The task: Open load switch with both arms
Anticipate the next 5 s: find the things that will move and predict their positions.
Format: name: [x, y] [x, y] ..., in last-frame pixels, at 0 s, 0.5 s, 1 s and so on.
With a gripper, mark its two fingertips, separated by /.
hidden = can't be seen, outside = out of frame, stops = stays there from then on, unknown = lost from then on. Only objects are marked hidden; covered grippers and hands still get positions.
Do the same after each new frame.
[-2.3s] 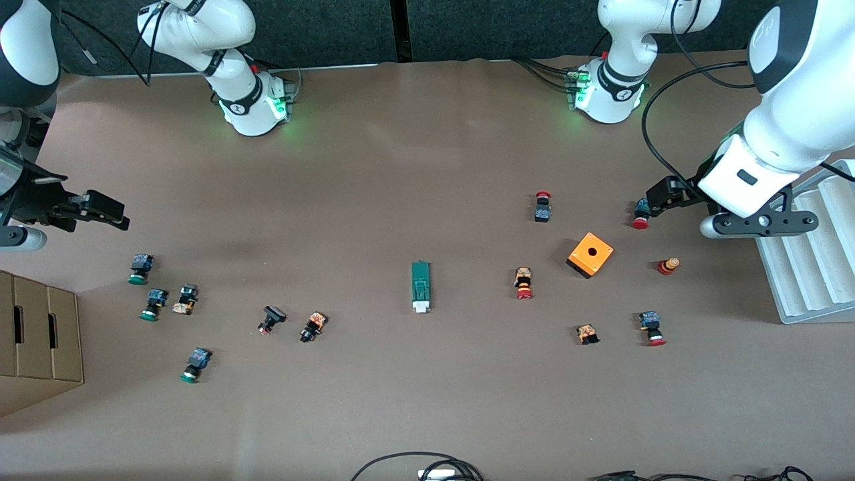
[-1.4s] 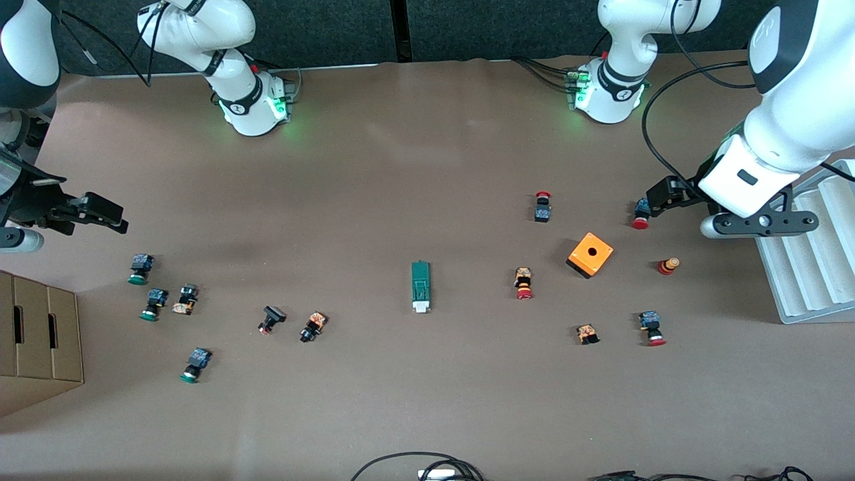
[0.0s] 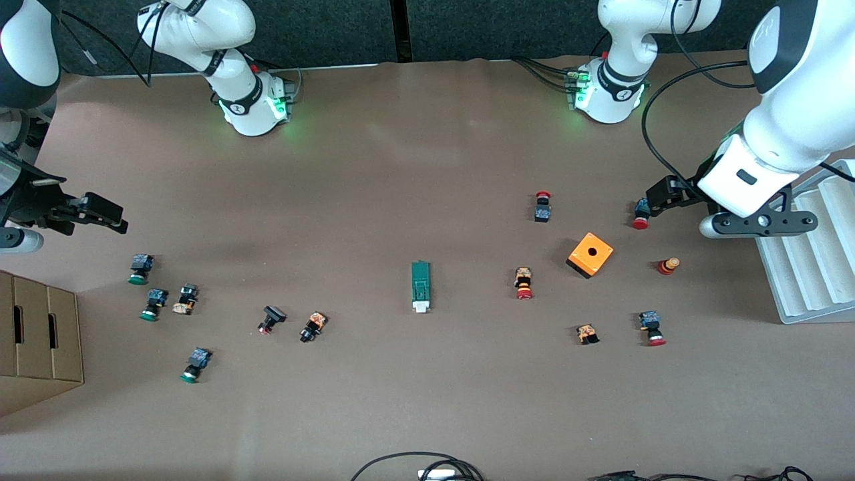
robot's left gripper: [654, 213]/[708, 211] [654, 213]/[707, 211] [654, 213]/[708, 211] [654, 213]/[708, 211] [654, 213]/[708, 211] [657, 215]/[710, 213] [685, 223]/[737, 219] [673, 223]/[726, 221] [675, 240]/[728, 238] [593, 231]/[643, 225] [501, 230]/[549, 217]

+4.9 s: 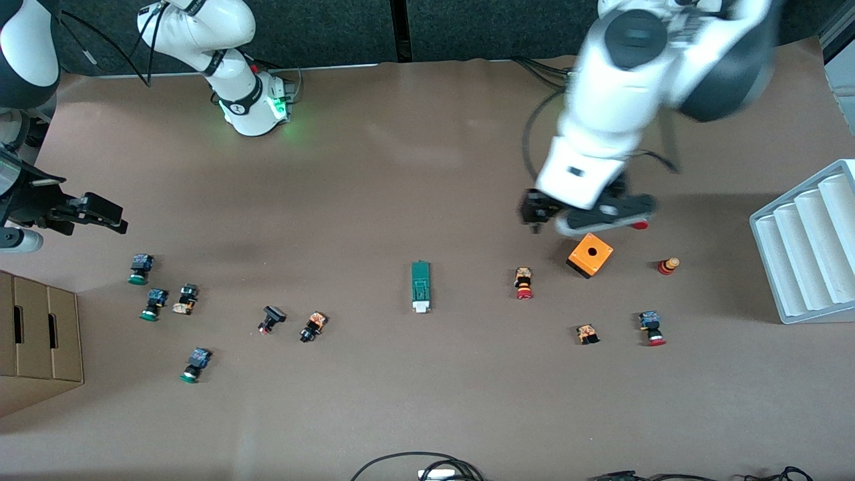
robot's left gripper: [535, 231]/[585, 220] [457, 232]/[501, 217] [414, 234]/[452, 219] [395, 246]/[432, 238] [403, 263]/[438, 259] stops
robot's right gripper: [74, 232]/[123, 231] [74, 232]/[123, 231] [66, 232]/[115, 231] [57, 234]/[103, 237] [84, 249]/[130, 245] [119, 261]/[164, 252] [139, 274]/[184, 268] [183, 286]/[226, 287] [239, 295]/[281, 297] [292, 296]/[328, 314] [363, 293]/[385, 323]

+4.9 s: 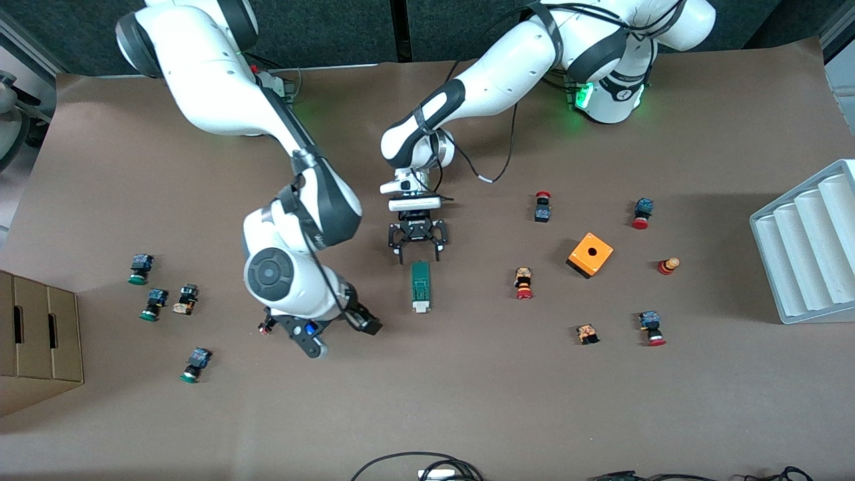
robot's right gripper: [346, 296]/[373, 323] [393, 289]/[405, 323] [410, 287]/[416, 321] [415, 285]/[420, 317] [420, 285]/[424, 311] [422, 293]/[425, 310] [423, 296]/[425, 310] stops

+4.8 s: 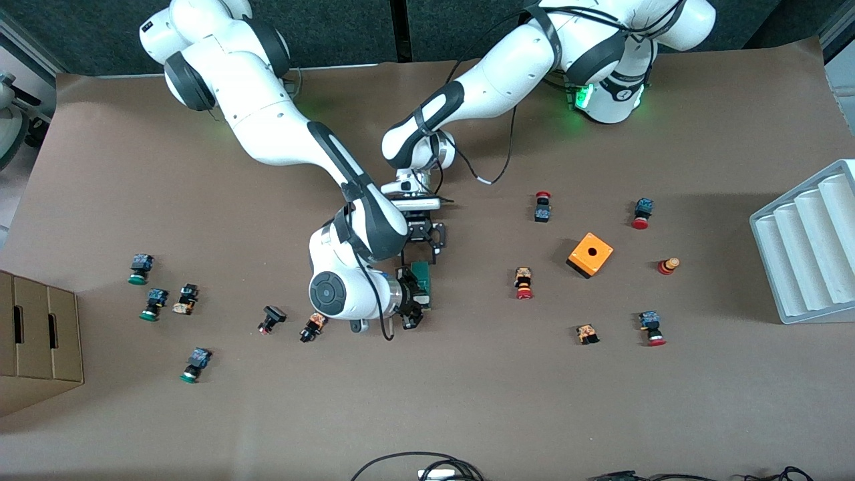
robot's right gripper: [423, 291]/[425, 303] [422, 291]/[425, 303] [422, 292]/[424, 304] [420, 291]/[423, 304] [420, 292]/[422, 304] [419, 294]/[421, 304] [419, 294]/[421, 304] [418, 288]/[420, 298] [418, 284]/[420, 294] [417, 279]/[419, 289] [416, 275]/[418, 284]

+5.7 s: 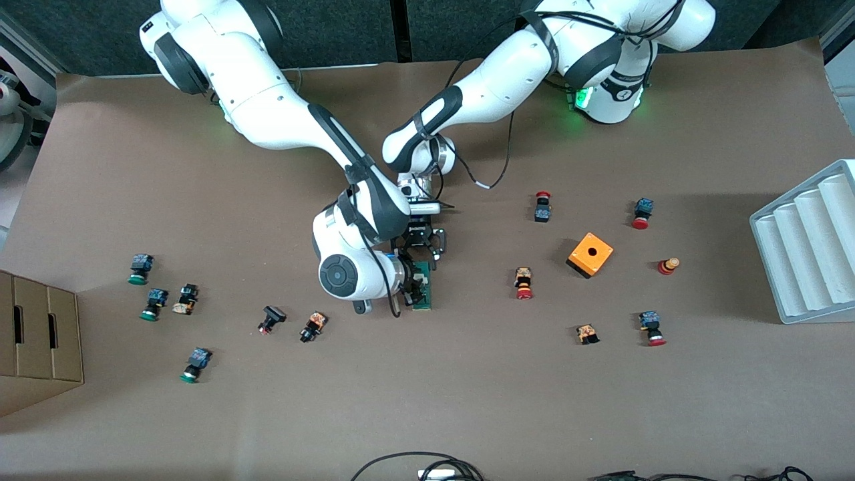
robot's right gripper: [418, 270]/[420, 279] [419, 266]/[422, 276] [418, 265]/[421, 274] [416, 264]/[419, 272] [416, 263]/[419, 270] [416, 264]/[419, 271] [403, 264]/[412, 290] [336, 270]/[356, 305] [238, 266]/[269, 289] [142, 252]/[182, 260] [82, 241]/[129, 243]

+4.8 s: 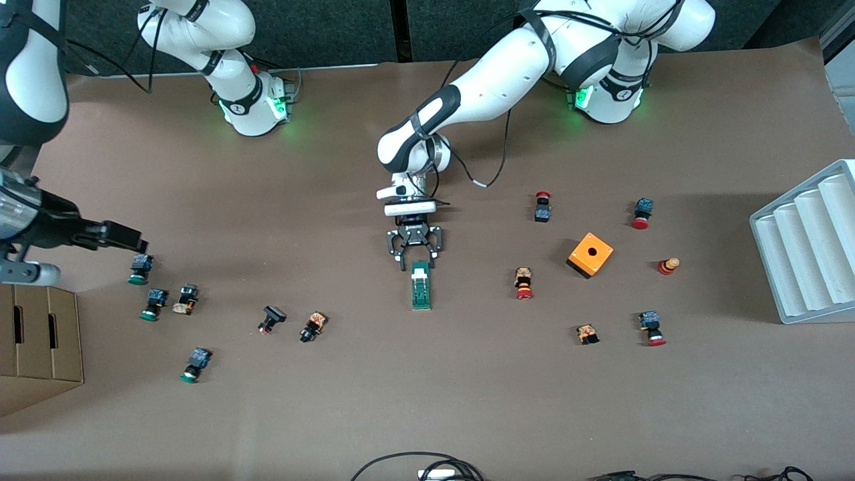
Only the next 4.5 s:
robot's left gripper: [404, 272]/[431, 269] [404, 272]/[431, 270] [406, 272]/[432, 269] [403, 270]/[434, 268] [405, 263]/[438, 257] [400, 239]/[433, 234] [415, 213]/[450, 214] [469, 206]/[511, 214] [563, 225]/[617, 237] [639, 239]/[696, 247]
robot's right gripper: [99, 247]/[144, 250] [83, 241]/[130, 243] stops

